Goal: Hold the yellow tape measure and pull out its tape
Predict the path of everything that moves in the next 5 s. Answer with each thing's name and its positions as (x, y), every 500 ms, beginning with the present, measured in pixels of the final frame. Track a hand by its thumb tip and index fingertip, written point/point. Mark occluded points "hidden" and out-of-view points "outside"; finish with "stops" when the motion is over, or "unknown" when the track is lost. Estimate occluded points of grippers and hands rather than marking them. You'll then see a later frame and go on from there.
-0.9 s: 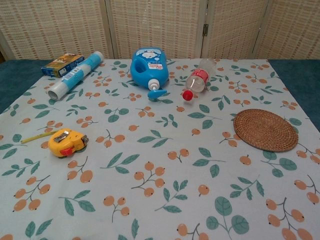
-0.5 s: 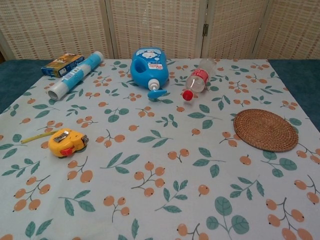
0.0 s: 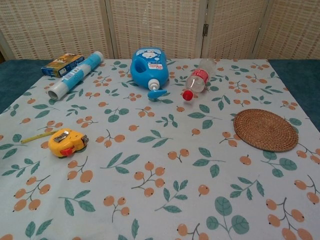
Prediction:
yellow tape measure: (67, 143) (67, 143) (67, 143) (67, 143) (66, 143) (70, 137) (107, 114) (144, 98) (172, 97) (178, 98) (180, 100)
left robot hand: outside (19, 142)/(57, 99) (40, 154)/(78, 119) (49, 155)/(82, 127) (52, 155)/(78, 133) (58, 151)/(79, 126) (96, 133)/(114, 100) (134, 121)/(150, 82) (161, 120)/(177, 80) (167, 121)/(183, 80) (169, 122)/(186, 83)
right robot hand: outside outside outside outside outside outside outside (258, 87)/(236, 54) (218, 88)/(205, 65) (208, 90)/(198, 76) (205, 96)/(198, 82)

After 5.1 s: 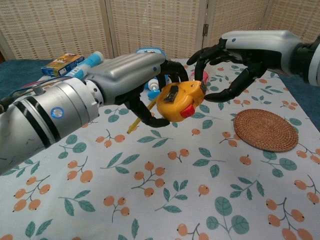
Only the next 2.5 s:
yellow tape measure: (180, 101) (180, 104) (178, 106) (150, 105) (118, 103) (98, 101)
left robot hand: (169, 122)/(186, 83) (169, 125)/(185, 87) (168, 127)/(183, 89) (141, 125)/(154, 90) (109, 121)/(122, 90) (90, 118)/(102, 89)
right robot hand: (205, 97)/(198, 83) (206, 97)/(211, 89) (206, 96)/(214, 89) (224, 87)/(231, 80) (269, 66)/(276, 57) (319, 50)/(319, 39)

